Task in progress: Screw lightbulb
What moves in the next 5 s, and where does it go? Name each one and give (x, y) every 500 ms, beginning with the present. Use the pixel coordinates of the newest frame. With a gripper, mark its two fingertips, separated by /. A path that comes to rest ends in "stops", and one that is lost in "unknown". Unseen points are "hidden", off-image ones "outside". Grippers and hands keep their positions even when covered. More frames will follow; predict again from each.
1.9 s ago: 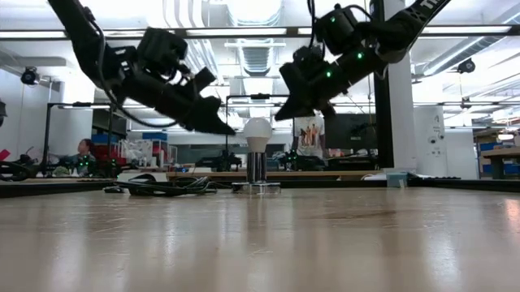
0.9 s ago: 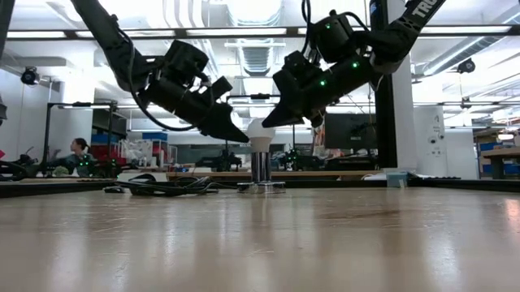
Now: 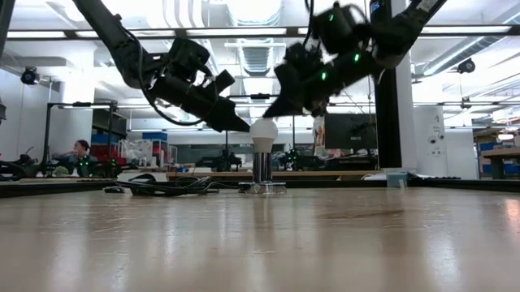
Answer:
robot's left gripper: (251, 131)/(251, 131) (253, 133)/(253, 133) (253, 136)/(253, 136) (253, 138)/(253, 138) (243, 151)/(243, 151) (251, 134)/(251, 134) (256, 133)/(256, 133) (249, 140)/(249, 140) (249, 138)/(249, 138) (251, 129)/(251, 129) (255, 128)/(255, 128)
robot's right gripper: (263, 116)/(263, 116) (275, 125)/(275, 125) (276, 129)/(276, 129) (279, 135)/(279, 135) (284, 142)/(284, 142) (274, 129)/(274, 129) (279, 135)/(279, 135) (289, 146)/(289, 146) (298, 115)/(298, 115) (286, 116)/(286, 116) (275, 127)/(275, 127)

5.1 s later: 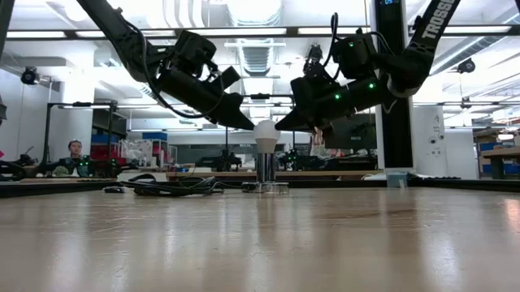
robot's left gripper: (255, 129)/(255, 129) (258, 129)/(258, 129) (244, 137)/(244, 137) (253, 130)/(253, 130) (256, 128)/(256, 128) (250, 133)/(250, 133) (253, 136)/(253, 136) (257, 139)/(257, 139) (252, 148)/(252, 148) (257, 136)/(257, 136) (253, 143)/(253, 143)
robot's right gripper: (276, 127)/(276, 127) (281, 131)/(281, 131) (283, 122)/(283, 122) (278, 122)/(278, 122) (279, 128)/(279, 128) (282, 130)/(282, 130) (275, 122)/(275, 122) (281, 129)/(281, 129) (281, 125)/(281, 125) (281, 123)/(281, 123) (288, 132)/(288, 132)

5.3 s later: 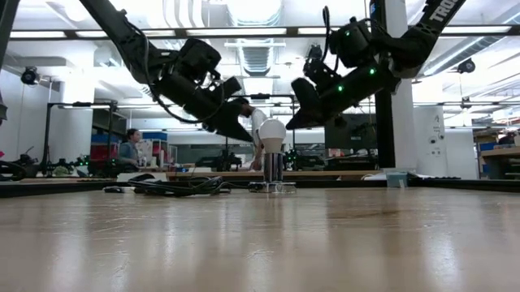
robot's left gripper: (251, 141)/(251, 141) (259, 135)/(259, 135) (260, 133)/(260, 133) (255, 129)/(255, 129) (261, 132)/(261, 132) (260, 122)/(260, 122) (257, 132)/(257, 132) (261, 123)/(261, 123) (254, 134)/(254, 134) (260, 135)/(260, 135) (258, 129)/(258, 129)
robot's right gripper: (286, 127)/(286, 127) (283, 128)/(283, 128) (291, 138)/(291, 138) (280, 125)/(280, 125) (282, 128)/(282, 128) (286, 136)/(286, 136) (283, 129)/(283, 129) (290, 138)/(290, 138) (280, 122)/(280, 122) (288, 134)/(288, 134) (285, 129)/(285, 129)

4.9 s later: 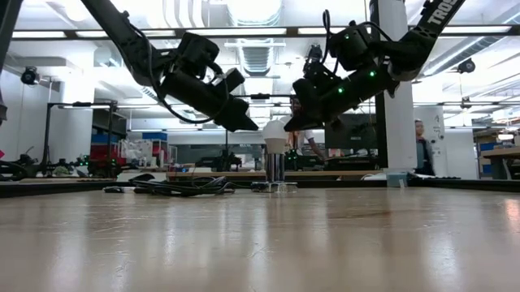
robot's left gripper: (257, 129)/(257, 129) (263, 127)/(263, 127) (265, 126)/(265, 126) (254, 126)/(254, 126) (270, 140)/(270, 140) (267, 140)/(267, 140) (261, 138)/(261, 138) (265, 139)/(265, 139) (259, 144)/(259, 144) (255, 135)/(255, 135) (240, 106)/(240, 106)
robot's right gripper: (285, 129)/(285, 129) (286, 130)/(286, 130) (286, 130)/(286, 130) (288, 131)/(288, 131) (285, 128)/(285, 128) (288, 133)/(288, 133) (291, 139)/(291, 139) (284, 128)/(284, 128) (289, 133)/(289, 133) (295, 119)/(295, 119) (311, 84)/(311, 84)

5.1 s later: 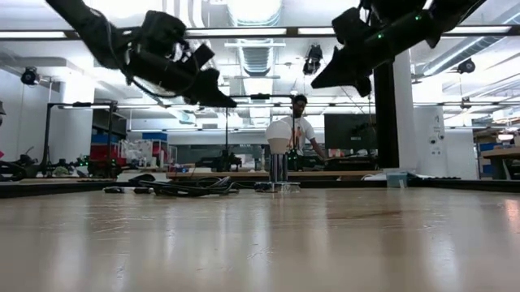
robot's left gripper: (236, 107)/(236, 107) (258, 119)/(258, 119) (273, 130)/(273, 130) (269, 122)/(269, 122) (264, 62)/(264, 62) (253, 53)/(253, 53) (236, 82)/(236, 82) (254, 109)/(254, 109) (279, 124)/(279, 124) (278, 124)/(278, 124) (265, 123)/(265, 123)
robot's right gripper: (311, 86)/(311, 86) (296, 127)/(296, 127) (292, 131)/(292, 131) (297, 138)/(297, 138) (295, 142)/(295, 142) (279, 119)/(279, 119) (302, 91)/(302, 91) (291, 117)/(291, 117) (289, 123)/(289, 123) (293, 128)/(293, 128) (289, 121)/(289, 121)

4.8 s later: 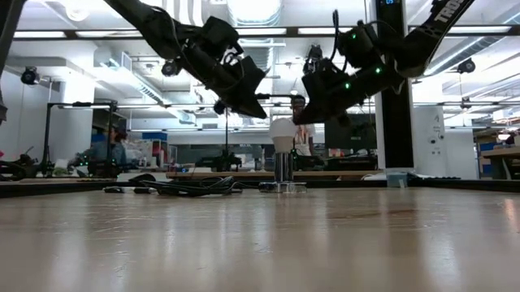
robot's left gripper: (265, 118)/(265, 118) (267, 130)/(267, 130) (271, 130)/(271, 130) (271, 133)/(271, 133) (274, 126)/(274, 126) (276, 107)/(276, 107) (271, 117)/(271, 117) (275, 129)/(275, 129) (264, 124)/(264, 124) (274, 131)/(274, 131) (268, 126)/(268, 126)
robot's right gripper: (293, 123)/(293, 123) (286, 118)/(286, 118) (291, 125)/(291, 125) (302, 140)/(302, 140) (309, 135)/(309, 135) (308, 119)/(308, 119) (296, 127)/(296, 127) (295, 131)/(295, 131) (301, 131)/(301, 131) (297, 126)/(297, 126) (302, 130)/(302, 130)

